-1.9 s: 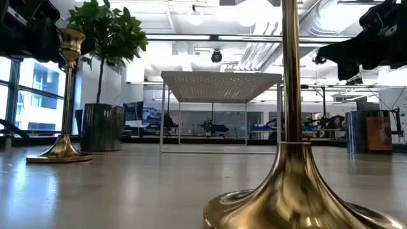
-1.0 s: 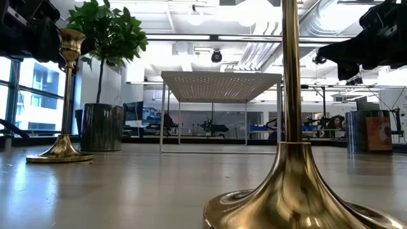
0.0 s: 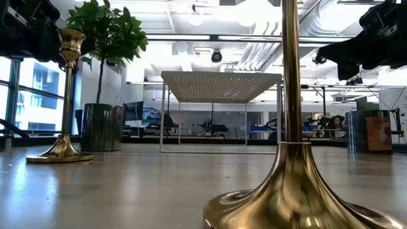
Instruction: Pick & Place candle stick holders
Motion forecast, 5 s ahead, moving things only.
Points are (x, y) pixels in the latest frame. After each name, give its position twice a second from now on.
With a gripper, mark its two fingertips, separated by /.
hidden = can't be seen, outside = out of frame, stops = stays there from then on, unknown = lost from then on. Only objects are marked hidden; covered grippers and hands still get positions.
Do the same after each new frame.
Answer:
robot's left gripper: (95, 48)/(95, 48) (97, 50)/(97, 50) (97, 50)/(97, 50) (91, 46)/(91, 46) (102, 47)/(97, 40) (104, 54)/(105, 42) (103, 53)/(105, 41) (105, 51)/(103, 38) (105, 53)/(104, 42) (104, 53)/(104, 42) (105, 51)/(103, 36)
robot's right gripper: (318, 52)/(318, 52) (317, 52)/(317, 52) (317, 52)/(317, 53) (325, 44)/(325, 44) (322, 44)/(316, 54) (320, 44)/(312, 57) (320, 43)/(312, 55) outside/(315, 4) (306, 29)/(310, 31) (339, 36)/(342, 40) (345, 41)/(358, 46)

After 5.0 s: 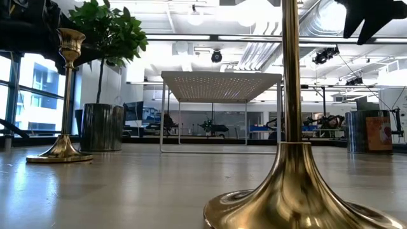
silver cup candle holder with orange label: (369, 132) (369, 132) (369, 132) (369, 132) (369, 132) (369, 132) (369, 132) (369, 132) (368, 132) (367, 132) (356, 121)
robot's left gripper: (105, 51)/(103, 36) (105, 51)/(102, 35) (105, 56)/(101, 41) (104, 58)/(101, 45) (104, 58)/(100, 44) stops
robot's right gripper: (345, 41)/(358, 46) (340, 56)/(354, 58) (344, 92)/(358, 93) (343, 104)/(357, 106) (340, 105)/(352, 106) (341, 107)/(353, 107) (341, 106)/(354, 107) (344, 111)/(355, 110) (344, 117)/(355, 115) (349, 117)/(354, 116) (352, 116)/(352, 115)

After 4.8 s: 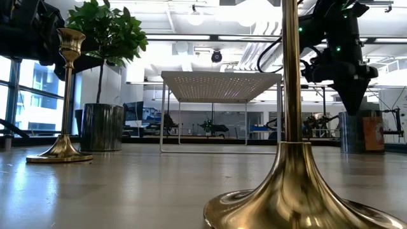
silver cup candle holder with orange label: (362, 132) (347, 104) (332, 76) (295, 59) (251, 56) (239, 71) (238, 75) (238, 77) (236, 77) (233, 76) (232, 76)
robot's right gripper: (351, 116)/(352, 116) (363, 111)/(363, 111) (333, 65)/(333, 65) (289, 37)/(289, 37) (246, 48)/(246, 48) (233, 58)/(233, 58) (232, 63)/(232, 63) (232, 68)/(232, 68) (230, 67)/(230, 67) (228, 67)/(228, 67) (223, 65)/(223, 65)

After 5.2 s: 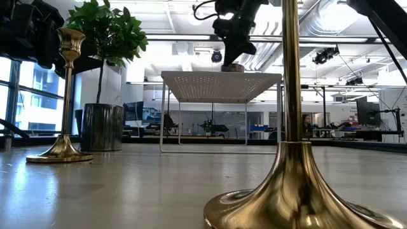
robot's left gripper: (103, 64)/(96, 53) (102, 64)/(95, 52) (102, 64)/(94, 52) (102, 64)/(94, 51) (97, 42)/(85, 20) (67, 17)/outside (61, 50)/(27, 21) (68, 71)/(37, 50) (69, 83)/(37, 60) (72, 90)/(40, 65) (79, 96)/(51, 73)
robot's right gripper: (226, 66)/(226, 66) (225, 65)/(227, 67) (223, 63)/(227, 66) (228, 27)/(232, 32) outside/(239, 9) outside outside outside outside stops

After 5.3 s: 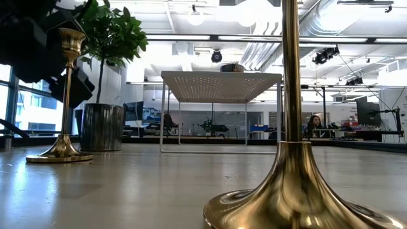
brass candlestick holder: (65, 99) (68, 101) (71, 103) (73, 102) (90, 65) (131, 19) (167, 3) (185, 14) (188, 43) (190, 72) (191, 72)
robot's left gripper: (87, 89)/(60, 64) (94, 92)/(70, 69) (85, 87)/(76, 78) (85, 86)/(84, 85) (104, 45)/(103, 44) outside outside (189, 13)/(189, 13) (193, 54)/(194, 54) (193, 68)/(193, 68) (194, 68)/(194, 68)

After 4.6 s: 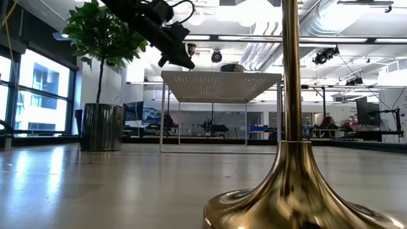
robot's left gripper: (193, 68)/(193, 68) (193, 69)/(193, 68) (195, 67)/(195, 66) (197, 65)/(197, 64) (195, 67)/(196, 66) (195, 68)/(197, 65) (192, 72)/(197, 64) (180, 70)/(185, 61) (131, 66)/(133, 54) (120, 79)/(107, 73) (127, 90)/(114, 85)

